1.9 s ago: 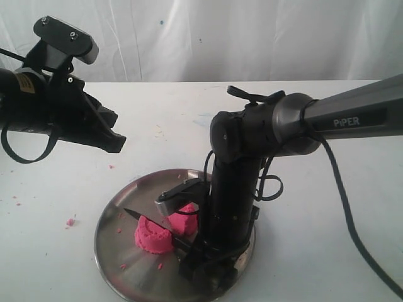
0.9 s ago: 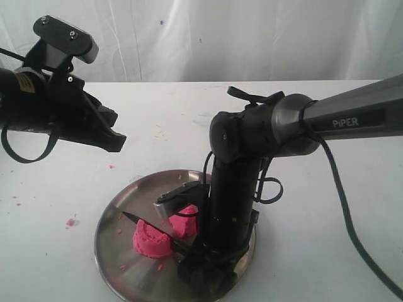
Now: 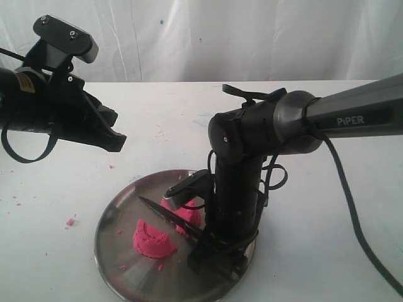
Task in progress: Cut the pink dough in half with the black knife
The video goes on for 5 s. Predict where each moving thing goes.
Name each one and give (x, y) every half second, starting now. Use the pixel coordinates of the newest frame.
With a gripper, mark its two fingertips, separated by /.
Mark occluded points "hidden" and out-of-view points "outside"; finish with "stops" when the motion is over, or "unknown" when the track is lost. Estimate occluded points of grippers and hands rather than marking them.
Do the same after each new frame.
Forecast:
black knife: (190, 230) (194, 226) (197, 223) (203, 218) (204, 217) (201, 206) (213, 179) (232, 187) (229, 194) (224, 200) (221, 201)
pink dough half: (181, 215) (184, 211) (187, 208) (194, 204) (194, 203) (193, 202) (193, 201) (193, 201) (191, 200) (188, 200) (187, 199)
robot's right gripper: (226, 276)/(233, 268) (229, 270)/(237, 262) (234, 265)/(241, 257) (239, 261)/(246, 253) (236, 257)/(244, 249) (236, 256)/(244, 248) (235, 222)/(243, 215) (263, 239)/(271, 232) (255, 241)/(263, 235) (244, 243)/(253, 237) (237, 238)/(247, 232)

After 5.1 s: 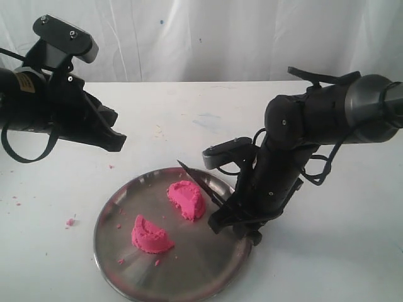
robot's left gripper: (113, 119)/(116, 119) (113, 119)/(116, 119) (113, 119)/(116, 119) (113, 119)/(116, 119) (100, 114)/(103, 115) (12, 150)/(15, 150) outside outside outside stops
robot's right gripper: (236, 236)/(246, 231) (232, 239)/(250, 229) (226, 202)/(245, 192) (304, 144)/(313, 143) (392, 64)/(392, 64) outside outside outside outside outside outside

